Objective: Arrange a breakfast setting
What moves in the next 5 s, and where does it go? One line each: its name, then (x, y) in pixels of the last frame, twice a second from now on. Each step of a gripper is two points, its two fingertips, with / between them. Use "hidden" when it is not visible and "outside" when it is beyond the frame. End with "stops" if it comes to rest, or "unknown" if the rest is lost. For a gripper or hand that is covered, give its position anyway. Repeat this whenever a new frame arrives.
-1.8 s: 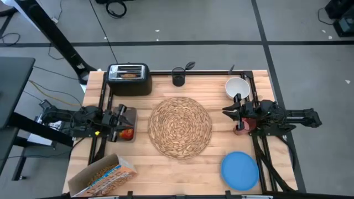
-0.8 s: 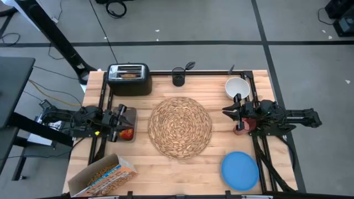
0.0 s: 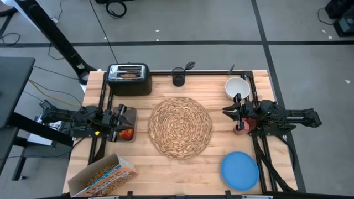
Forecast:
robot's left gripper: (134, 126)/(133, 128) (134, 126)/(133, 128) (134, 126)/(133, 128) (130, 117)/(129, 119) (137, 109)/(136, 111) (142, 96)/(142, 98) (147, 101)/(147, 102) (149, 111)/(149, 115) (143, 118)/(147, 120) (146, 114)/(150, 116) (146, 114)/(150, 116)
robot's right gripper: (222, 111)/(222, 109) (222, 111)/(222, 109) (222, 111)/(222, 109) (224, 107)/(224, 104) (230, 92)/(230, 90) (221, 68)/(222, 68) (224, 82)/(227, 81) (221, 85)/(227, 82) (218, 81)/(224, 77) (226, 91)/(232, 88) (226, 94)/(230, 92)

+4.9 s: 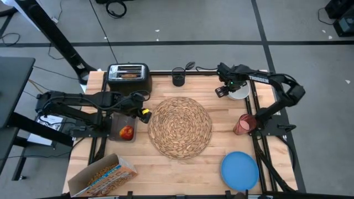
white bowl: (237, 88) hidden hidden hidden hidden (180, 118) (182, 116) stops
robot's left gripper: (146, 114)/(150, 116) (146, 114)/(150, 116) (145, 113)/(148, 115) (144, 111)/(147, 114) (145, 111)/(147, 113) (145, 111)/(147, 113) (145, 111)/(147, 113) (146, 110)/(148, 113) (149, 111)/(151, 114) (156, 106)/(156, 110) (154, 124)/(152, 130)
robot's right gripper: (225, 94)/(230, 91) (228, 92)/(228, 92) (212, 96)/(212, 96) (193, 128)/(193, 128) (186, 133)/(186, 133) (186, 132)/(186, 131) (188, 129)/(188, 128) (190, 131)/(187, 127) (195, 137)/(194, 129) (211, 164)/(216, 159) (219, 175)/(226, 172)

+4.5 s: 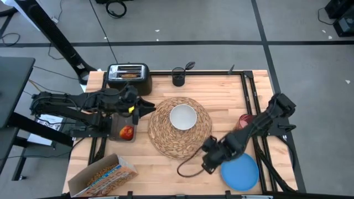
blue plate: (240, 171) (239, 171) (238, 171) (227, 171) (197, 165) (165, 148) (165, 144) stops
robot's left gripper: (156, 106)/(156, 110) (154, 124)/(152, 130) (152, 131)/(150, 137) (150, 137)/(148, 142) (149, 128)/(147, 133) (150, 123)/(149, 128) stops
robot's right gripper: (211, 164)/(216, 159) (219, 175)/(226, 172) (222, 175)/(224, 174) (220, 184)/(220, 184) (200, 181)/(199, 181) (178, 157)/(178, 157) (179, 153)/(178, 153) (179, 153)/(177, 151) (180, 150)/(176, 144) (209, 129)/(213, 123) (234, 128)/(240, 125)

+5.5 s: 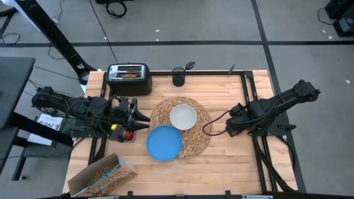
red translucent cup: (245, 124) (244, 123) (226, 105) (209, 90) (202, 87) stops
robot's left gripper: (151, 121)/(150, 126) (151, 120)/(150, 125) (154, 114)/(154, 119) (156, 101)/(156, 106) (155, 101)/(156, 106) (155, 97)/(156, 101) (155, 96)/(156, 100) (155, 91)/(156, 95) (155, 91)/(156, 95) (155, 101)/(156, 105) (155, 100)/(156, 104)
robot's right gripper: (237, 129)/(243, 126) (238, 128)/(238, 128) (227, 109)/(227, 109) (211, 93)/(211, 93) (206, 92)/(206, 92) (205, 92)/(205, 91) (204, 92)/(203, 89) (204, 93)/(203, 87) (198, 63)/(203, 60) (189, 63)/(194, 64) (188, 64)/(191, 64)

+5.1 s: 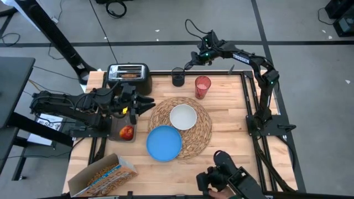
metal spoon: (184, 71) (182, 71) (183, 67) (183, 67) (200, 93) (219, 123) (214, 132) (211, 134) (209, 129) (207, 127) (204, 127)
robot's left gripper: (155, 100)/(156, 104) (155, 100)/(156, 104) (155, 100)/(156, 104) (155, 99)/(156, 103) (154, 95)/(155, 99) (154, 93)/(155, 97) (153, 99)/(154, 105) stops
robot's right gripper: (189, 64)/(191, 64) (188, 63)/(188, 63) (186, 58)/(186, 58) (188, 54)/(188, 54) (204, 84)/(204, 84) (226, 117)/(226, 117) (211, 130)/(211, 130) (214, 119)/(214, 119) (210, 113)/(210, 114) (207, 112)/(207, 112) (215, 111)/(215, 111)

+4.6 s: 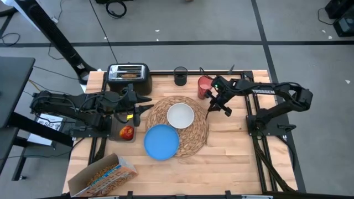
white bowl: (180, 116) (180, 115) (180, 115) (180, 115) (180, 115) (180, 115) (181, 115) (189, 115) stops
blue plate: (161, 142) (161, 142) (161, 142) (161, 142) (161, 142) (161, 142) (163, 142) (170, 142) stops
metal spoon: (207, 127) (204, 127) (200, 127) (197, 127) (196, 127) (196, 127) (198, 127) (205, 127) stops
round woven placemat: (177, 127) (177, 126) (177, 126) (176, 126) (176, 126) (177, 126) (178, 126) (185, 126) stops
robot's left gripper: (153, 100)/(154, 105) (153, 100)/(154, 105) (153, 103)/(154, 108) (153, 102)/(155, 106) (153, 102)/(155, 107) (154, 107)/(155, 111) (145, 107)/(146, 111) (142, 113)/(144, 117) (131, 120)/(136, 124) (129, 130)/(129, 136) (129, 130)/(130, 135)
robot's right gripper: (207, 111)/(208, 111) (213, 112)/(214, 112) (207, 114)/(207, 114) (204, 112)/(206, 115) (200, 111)/(203, 113) (200, 126)/(202, 123) (204, 131)/(205, 127) (212, 131)/(212, 126) (211, 128)/(212, 124) (210, 124)/(210, 118) (209, 126)/(209, 121)

